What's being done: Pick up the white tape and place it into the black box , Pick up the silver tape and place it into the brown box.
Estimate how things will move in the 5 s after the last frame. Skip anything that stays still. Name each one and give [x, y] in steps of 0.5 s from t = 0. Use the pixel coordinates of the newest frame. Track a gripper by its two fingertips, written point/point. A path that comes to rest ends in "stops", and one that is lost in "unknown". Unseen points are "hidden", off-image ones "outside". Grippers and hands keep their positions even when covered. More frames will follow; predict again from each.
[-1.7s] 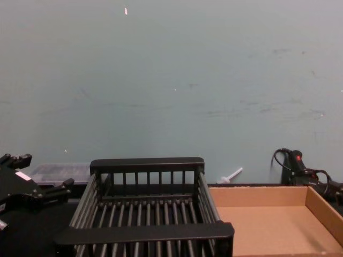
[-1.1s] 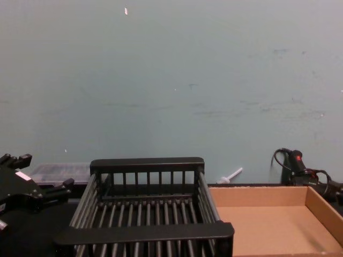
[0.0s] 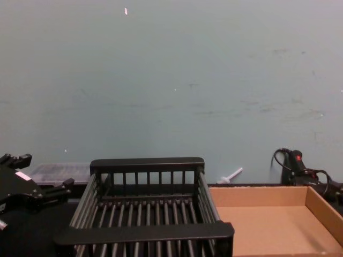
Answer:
right gripper: [329, 188]/[342, 164] [329, 187]/[342, 163] [329, 186]/[342, 162] [329, 186]/[342, 162] [326, 198]/[342, 173] [330, 243]/[342, 216] outside outside outside outside outside

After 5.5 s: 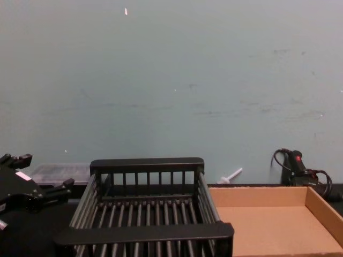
white tape roll: hidden hidden hidden hidden hidden [332, 253] [328, 226] [299, 188] [247, 164] [192, 148] [163, 167]
right gripper: outside outside outside outside outside outside outside [293, 158]/[296, 154] [260, 149]/[264, 145] [205, 134]/[210, 130] [174, 152]/[180, 147]

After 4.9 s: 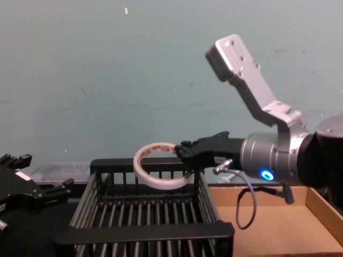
white tape roll: [163, 166] [162, 175] [163, 190] [165, 206] [167, 217] stops
right gripper: [175, 150]/[181, 146] [172, 158]/[178, 155] [170, 163]/[185, 152] [167, 166]/[193, 148] [175, 166]/[209, 143] [214, 160]/[249, 140] [247, 179]/[283, 160] [247, 216]/[283, 205] [247, 252]/[282, 249] outside outside

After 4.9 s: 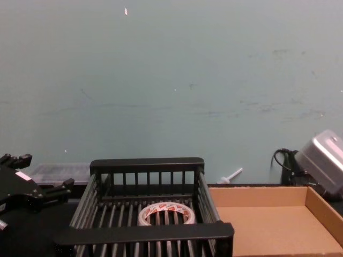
silver tape roll: hidden hidden hidden hidden hidden hidden [260, 256] [278, 220] [281, 192] [269, 191] [263, 200]
right gripper: outside outside outside outside outside outside [263, 250]/[272, 241] [280, 208]/[287, 201] [283, 180]/[291, 175] [272, 180]/[280, 176] [265, 190]/[272, 186]

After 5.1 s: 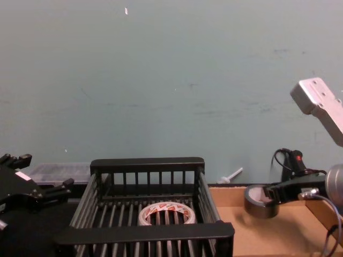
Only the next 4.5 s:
silver tape roll: [262, 201] [264, 218] stops
right gripper: [264, 192]/[271, 188] [257, 193]/[278, 185] [250, 196]/[285, 182] [250, 193]/[286, 179] [260, 178]/[296, 165] [286, 170]/[327, 153] [299, 183]/[339, 158] stops

